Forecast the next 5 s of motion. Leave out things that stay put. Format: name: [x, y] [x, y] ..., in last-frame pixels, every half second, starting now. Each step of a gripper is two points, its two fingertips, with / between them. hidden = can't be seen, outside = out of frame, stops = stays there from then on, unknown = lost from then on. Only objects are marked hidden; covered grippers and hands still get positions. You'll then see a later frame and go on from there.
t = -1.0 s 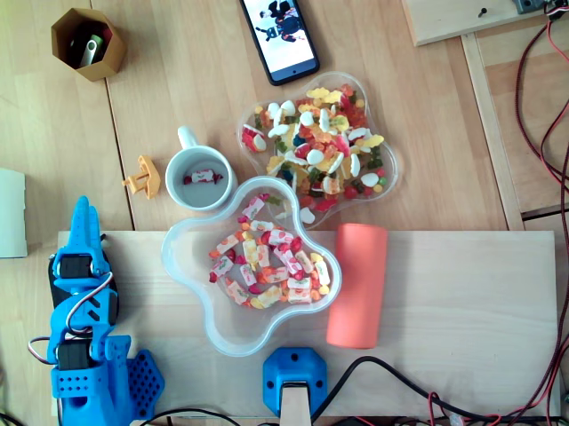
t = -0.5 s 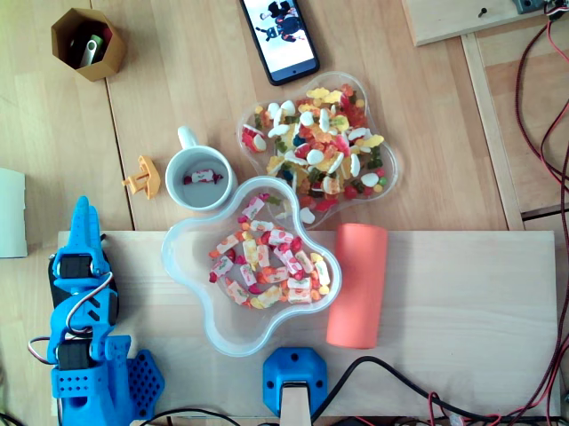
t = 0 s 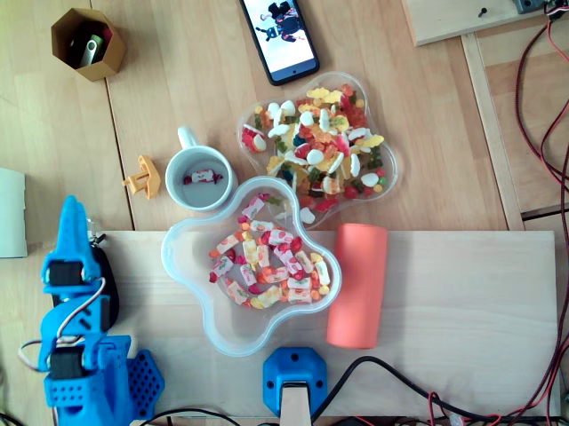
gripper: [78, 200]/[72, 195] [58, 224]/[59, 216] [135, 227]/[151, 224] [213, 280]/[231, 292] [195, 271]/[208, 287] [201, 283]/[213, 298] [209, 279]/[228, 282] [250, 238]/[268, 234] [257, 232]/[274, 226] [232, 236]/[248, 228] [236, 257]/[251, 246]

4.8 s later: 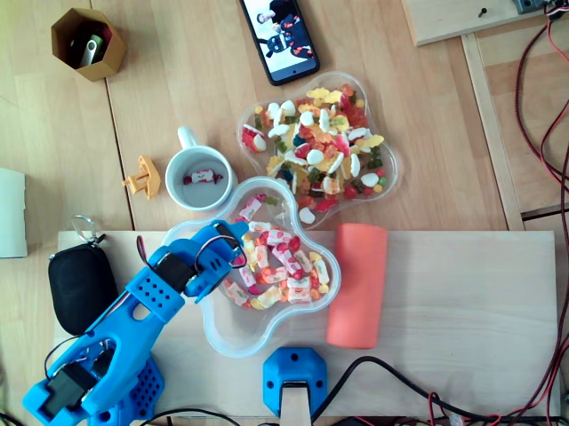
pink wrapped candy: [248, 275] [248, 275] [248, 275] hidden hidden hidden hidden [217, 183] [191, 167] [190, 166] [202, 184]
gripper: [232, 239]/[246, 228] [236, 273]/[252, 263] [232, 279]/[248, 269] [239, 287]/[255, 278] [236, 288]/[253, 280] [235, 289]/[241, 286] [256, 256]/[261, 252] [211, 174]/[214, 168] [201, 170]/[204, 165] [197, 169]/[200, 163] [197, 181]/[205, 167]

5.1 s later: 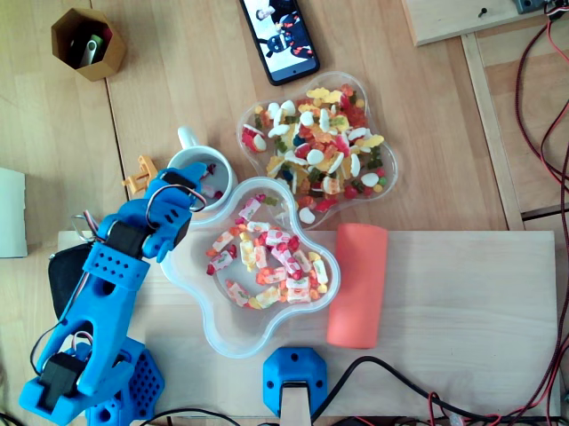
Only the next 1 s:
gripper: [197, 180]/[204, 167] [94, 187]/[91, 174] [75, 202]/[67, 197]

